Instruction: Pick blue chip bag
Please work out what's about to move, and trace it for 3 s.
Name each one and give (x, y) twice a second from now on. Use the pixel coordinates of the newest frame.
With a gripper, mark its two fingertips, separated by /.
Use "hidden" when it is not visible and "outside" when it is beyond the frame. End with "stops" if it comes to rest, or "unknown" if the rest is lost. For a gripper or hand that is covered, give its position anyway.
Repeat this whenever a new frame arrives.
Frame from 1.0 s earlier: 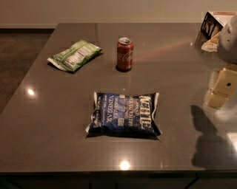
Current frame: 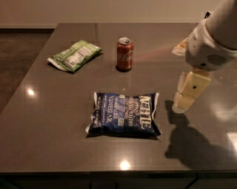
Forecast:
blue chip bag: (124, 114) (124, 114) (124, 114) (124, 114) (127, 105) (130, 93) (134, 80)
robot gripper: (178, 111)/(173, 52) (156, 122)/(149, 65) (143, 130)/(133, 77) (137, 127)/(131, 94) (138, 116)/(133, 92) (142, 99)/(138, 80) (147, 83)/(143, 68)

